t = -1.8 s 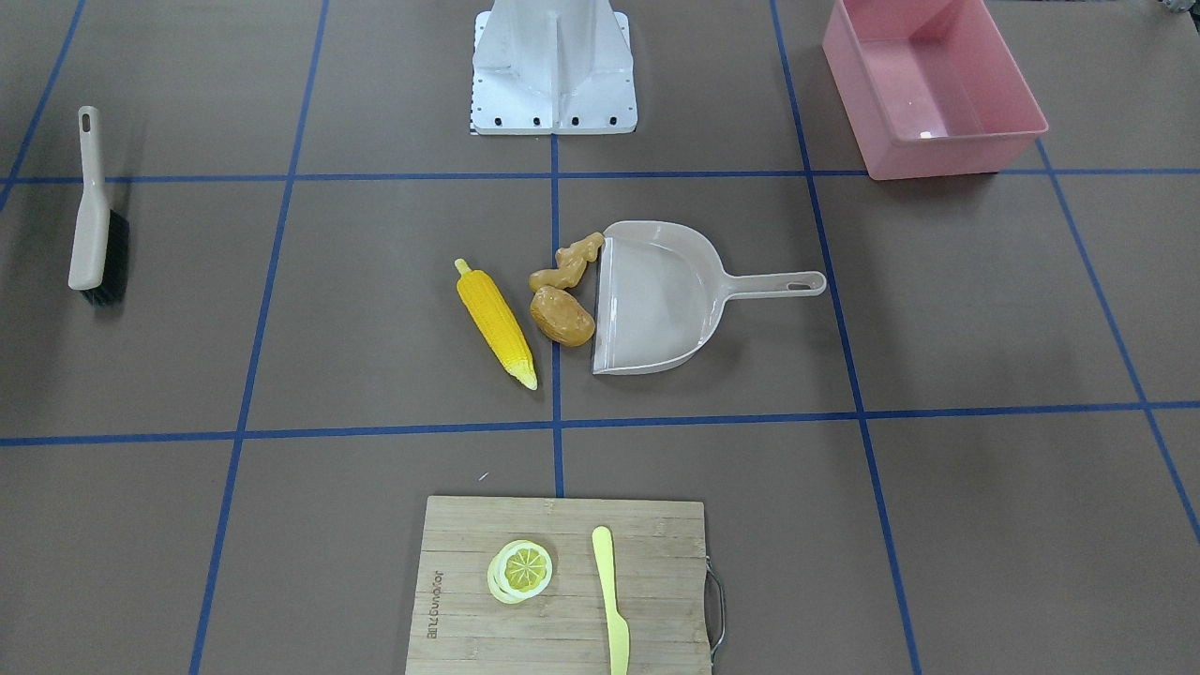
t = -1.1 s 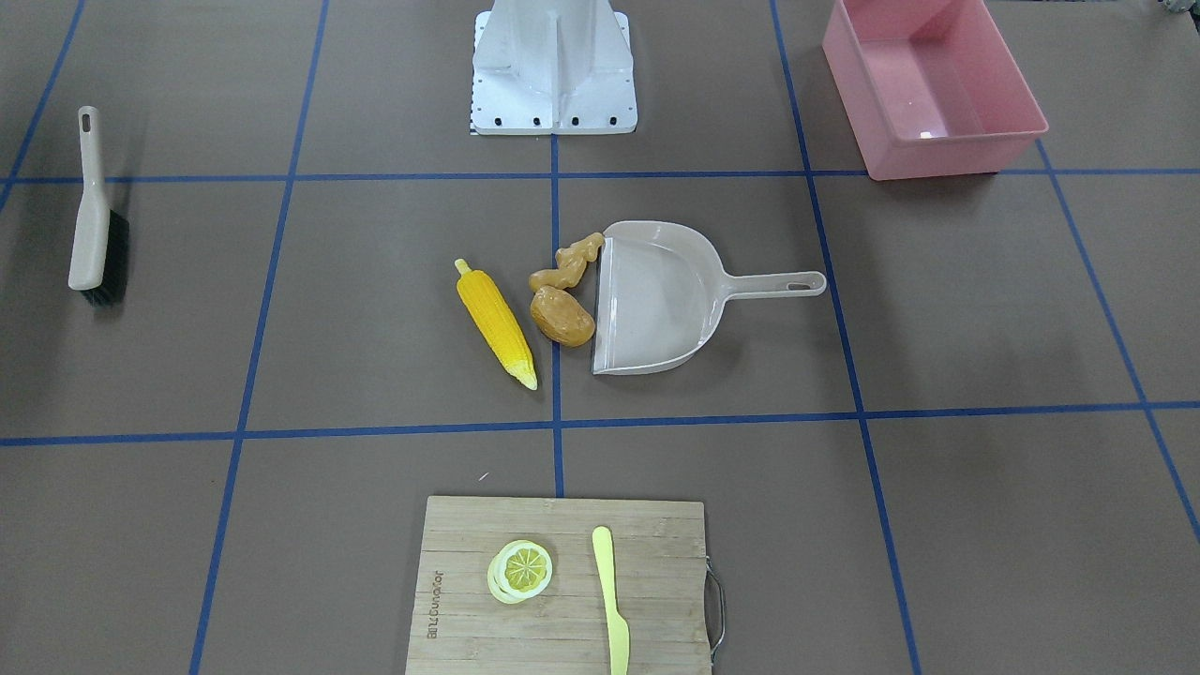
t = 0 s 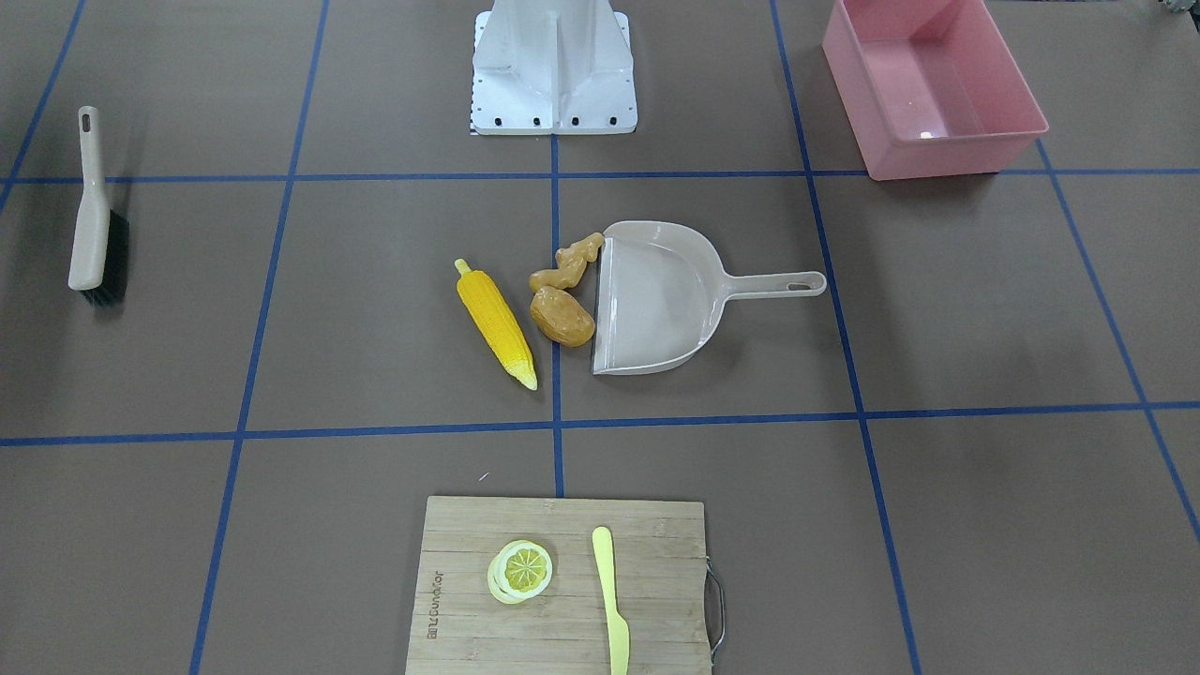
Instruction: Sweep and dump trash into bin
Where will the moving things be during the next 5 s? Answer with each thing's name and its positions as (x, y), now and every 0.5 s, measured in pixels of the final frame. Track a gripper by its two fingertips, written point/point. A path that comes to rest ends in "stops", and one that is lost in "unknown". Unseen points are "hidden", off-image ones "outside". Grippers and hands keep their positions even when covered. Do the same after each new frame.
robot's right gripper: outside outside outside (45, 164)/outside (70, 146)/(0, 163) (93, 148)/(27, 166) (122, 139)/(59, 157) (116, 141)/(54, 156) (117, 147)/(55, 160) (126, 157)/(68, 167) (136, 153)/(84, 162)

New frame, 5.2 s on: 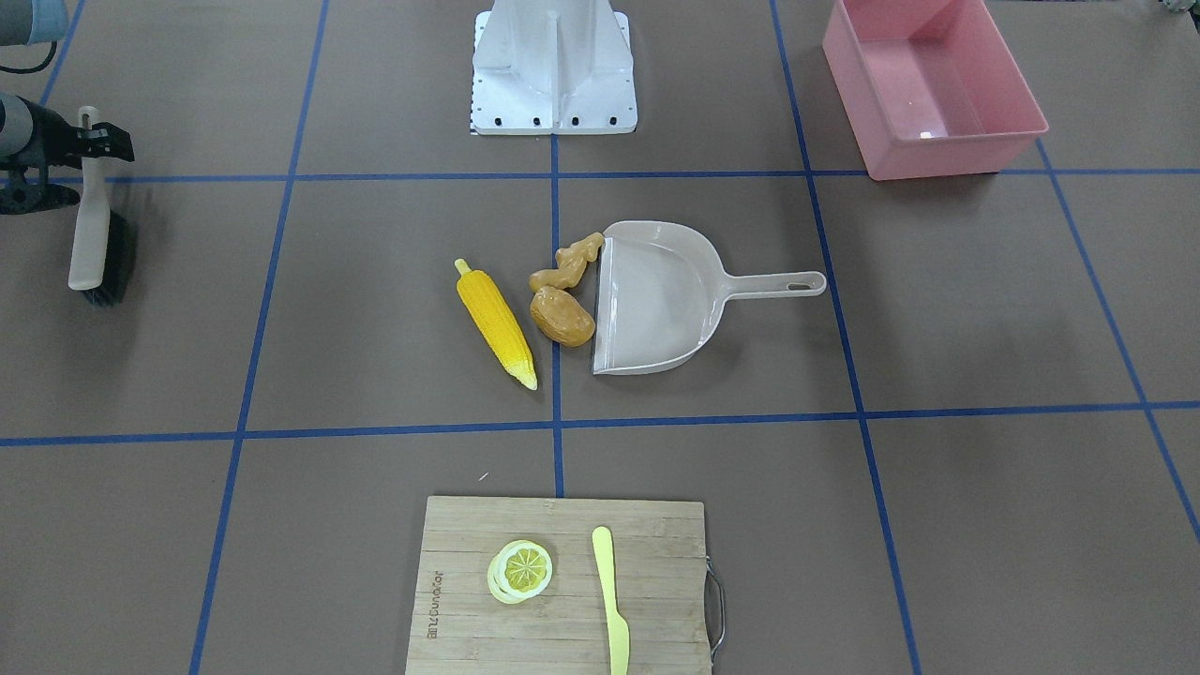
white hand brush with black bristles: (96, 221) (92, 217) (85, 236) (98, 266) (171, 291) (244, 317) (309, 331) (348, 315) (388, 301) (431, 309) (462, 307)
robot's left gripper: outside outside outside outside (1122, 281)/(1048, 247) (991, 293)/(928, 245) (857, 268)/(811, 211) (812, 260)/(782, 201) (801, 283)/(782, 224) (802, 307)/(786, 249) (797, 326)/(781, 269)
robot's right gripper: (132, 153)/(95, 160) (122, 151)/(105, 155) (118, 159)/(100, 163) (161, 215)/(141, 218) (245, 255)/(226, 260) (308, 257)/(291, 260) (354, 240)/(337, 242) (392, 224)/(375, 227) (415, 212)/(398, 215) (445, 221)/(428, 225) (486, 239)/(469, 243)

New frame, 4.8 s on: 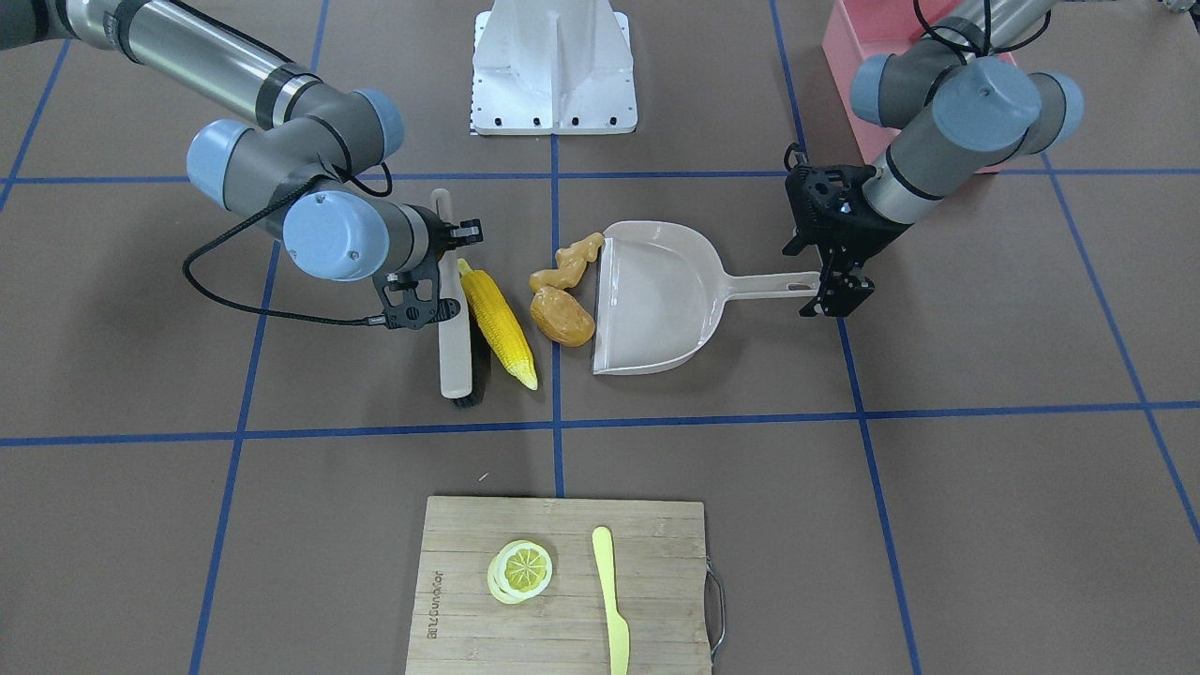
white hand brush with black bristles: (456, 313) (470, 298) (486, 284) (507, 273) (528, 263) (547, 254) (564, 246) (581, 239) (552, 250) (518, 262) (550, 262)
yellow corn cob: (499, 324) (516, 317) (534, 309) (552, 309) (569, 308) (584, 307) (598, 305) (612, 304) (613, 304) (613, 304) (627, 304)
brown potato: (563, 317) (569, 313) (577, 309) (592, 307) (607, 305) (622, 305) (637, 307) (651, 309) (652, 309) (652, 309) (665, 314)
tan ginger root: (568, 263) (574, 256) (580, 249) (583, 248) (586, 246) (595, 246) (607, 246) (619, 246) (619, 245) (617, 244) (627, 247)
robot's left gripper: (802, 318)/(786, 262) (788, 332)/(773, 275) (778, 330)/(765, 275) (780, 328)/(767, 274) (782, 325)/(771, 271) (790, 321)/(779, 267) stops
robot's right gripper: (468, 235)/(451, 238) (504, 232)/(487, 235) (490, 206)/(473, 210) (500, 178)/(484, 182) (523, 181)/(507, 186) (550, 182)/(534, 187) (570, 170)/(554, 176) (584, 159)/(568, 165) (544, 165)/(528, 170) (532, 199)/(516, 203) (567, 206)/(552, 210)

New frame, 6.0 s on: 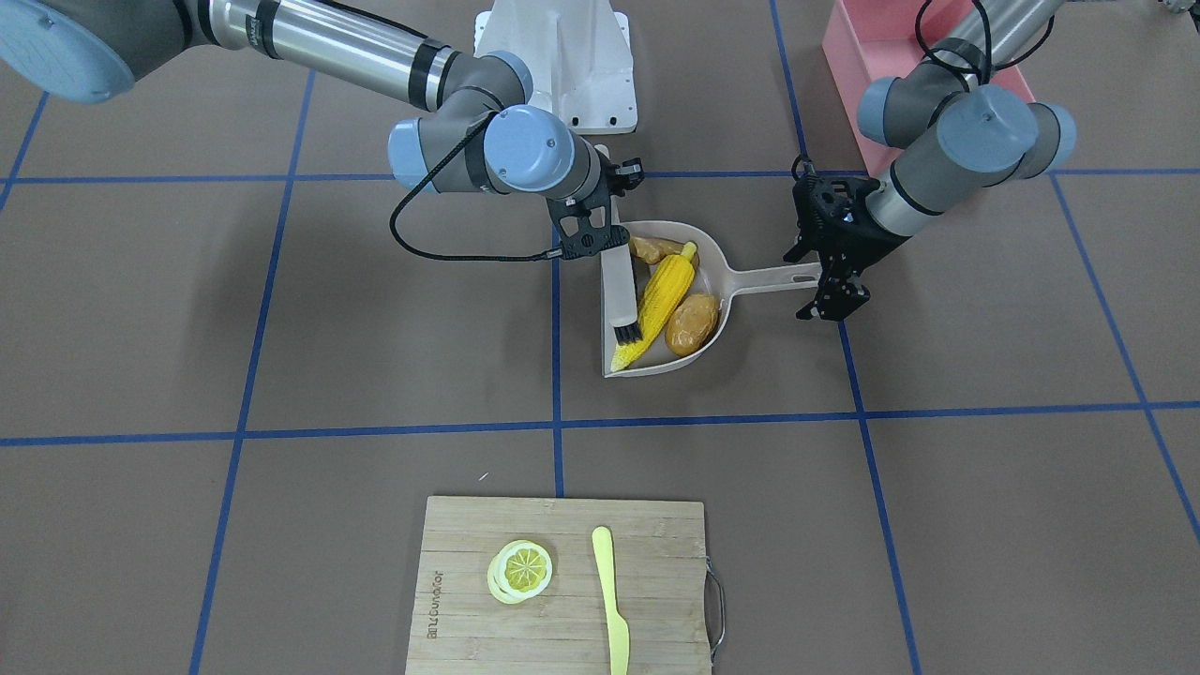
white hand brush with black bristles: (617, 261) (585, 250) (552, 240) (505, 232) (416, 230) (328, 228) (244, 229) (174, 239) (168, 233) (168, 224) (170, 219)
beige dustpan: (679, 296) (679, 296) (679, 296) (680, 296) (686, 294) (691, 292) (711, 281) (767, 244) (847, 192) (929, 138) (1000, 86)
yellow corn cob: (656, 306) (656, 306) (655, 306) (655, 305) (656, 305) (657, 304) (675, 294) (740, 259) (831, 206) (925, 152) (1004, 99)
brown potato: (690, 324) (690, 324) (690, 324) (693, 324) (703, 323) (713, 322) (737, 310) (800, 272) (885, 218) (973, 162) (1047, 108)
tan ginger root: (649, 253) (648, 257) (647, 260) (647, 262) (648, 259) (648, 255) (664, 244) (723, 210) (804, 161) (887, 111) (958, 63)
robot's left gripper: (798, 319)/(786, 266) (797, 317)/(785, 265) (794, 314)/(783, 267) (787, 302)/(782, 282) (786, 299)/(782, 278) (798, 295)/(793, 274) (826, 277)/(818, 256) (896, 224)/(885, 204) (981, 170)/(965, 152) (1042, 120)/(1024, 104) (1083, 56)/(1065, 42)
robot's right gripper: (620, 185)/(604, 190) (611, 177)/(595, 182) (578, 161)/(563, 165) (529, 155)/(513, 159) (445, 151)/(428, 153) (382, 152)/(365, 154) (279, 154)/(261, 157) (200, 165)/(184, 169) (189, 165)/(174, 169) (186, 149)/(170, 152) (193, 142)/(178, 145)

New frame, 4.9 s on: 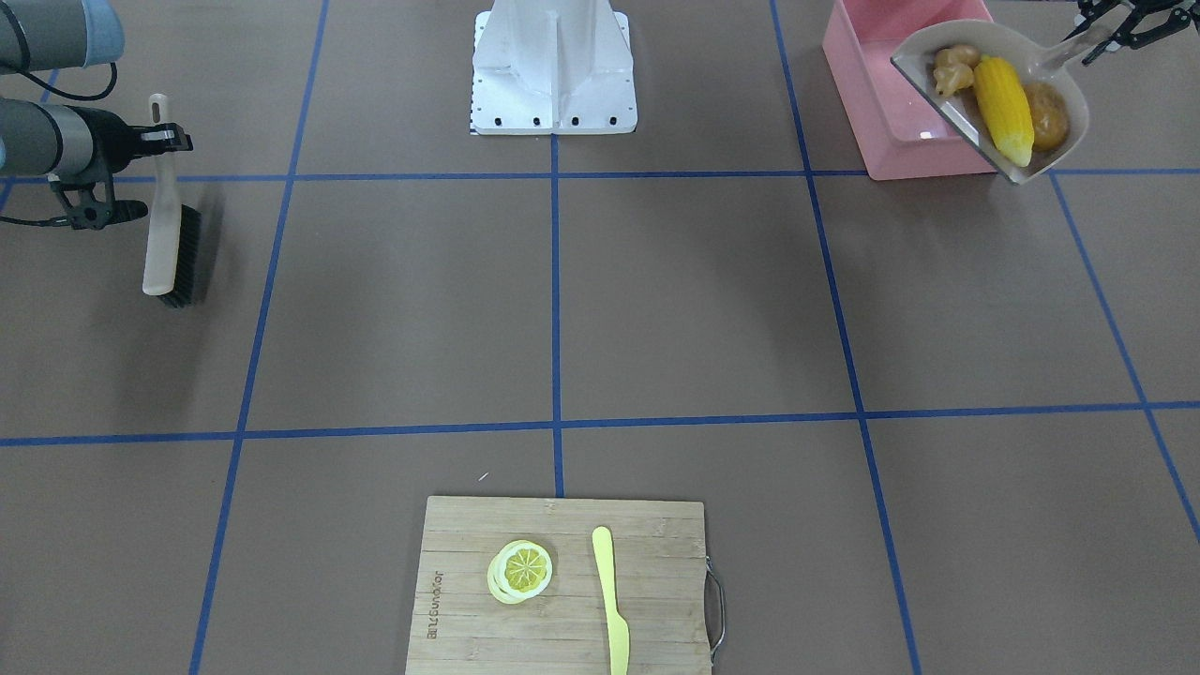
white hand brush with black bristles: (169, 217) (177, 224) (184, 231) (192, 234) stops
beige dustpan: (998, 94) (1013, 51) (1027, 11) (1017, 9) (1008, 8) (1002, 11) (997, 13) (995, 15) (999, 15) (995, 12) (983, 7)
yellow corn cob: (1003, 107) (1011, 63) (1017, 22) (1009, 19) (1001, 17) (997, 21) (994, 24) (968, 39) (915, 69) (890, 81) (888, 80)
brown potato: (1046, 116) (1052, 66) (1057, 20) (1048, 16) (1040, 14) (1037, 17) (1033, 21) (1009, 43) (959, 88) (936, 108) (936, 106)
tan ginger root: (956, 69) (964, 34) (970, 2) (958, 2) (948, 2) (947, 6) (946, 9) (945, 11) hidden hidden (954, 94)
robot's left gripper: (1077, 67)/(1058, 52) (1094, 5)/outside outside outside outside outside outside outside outside outside outside
robot's right gripper: (193, 141)/(177, 144) (197, 147)/(182, 150) (208, 155)/(192, 158) (220, 154)/(184, 161) (225, 152)/(170, 162) (207, 161)/(151, 170) (127, 215)/(65, 220) (14, 271)/outside outside outside outside

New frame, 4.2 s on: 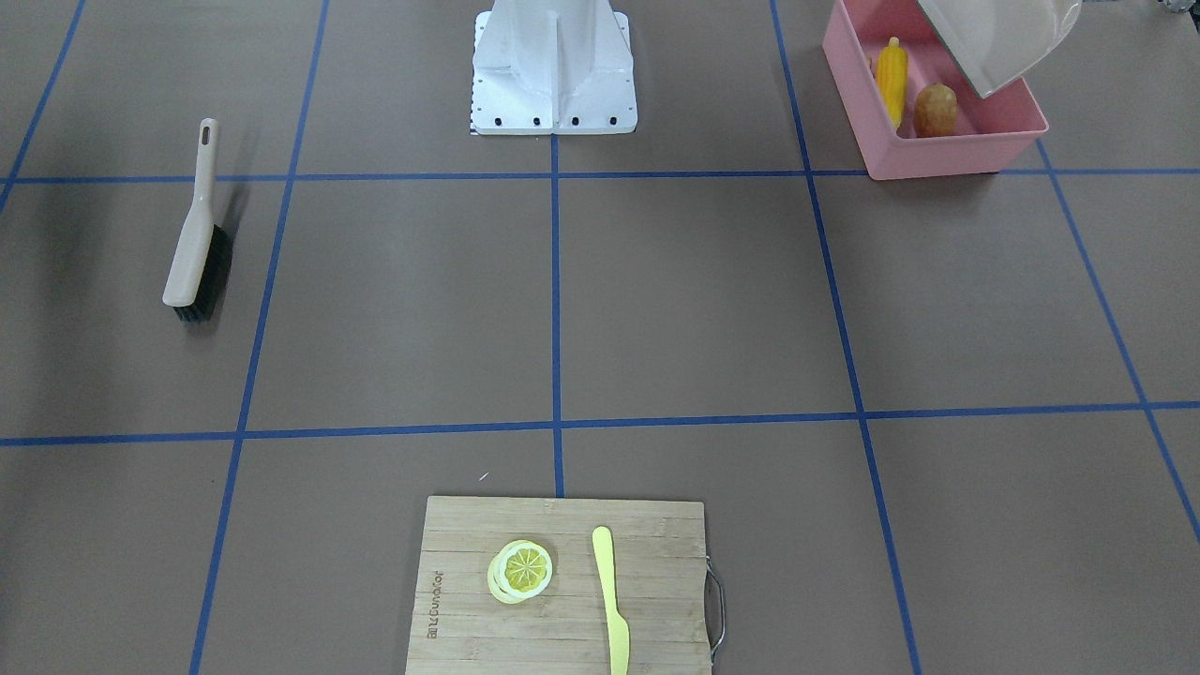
beige dustpan: (1001, 15) (989, 10) (977, 9) (964, 43) (922, 95) (848, 168) (791, 229) (734, 291) (692, 327) (677, 317) (664, 309)
robot's left gripper: outside outside outside outside (1053, 53)/(1038, 37) (969, 158)/(958, 140) (891, 257)/(882, 237) (827, 324)/(821, 302) (800, 329)/(796, 308) (781, 318)/(777, 297) (774, 317)/(771, 296)

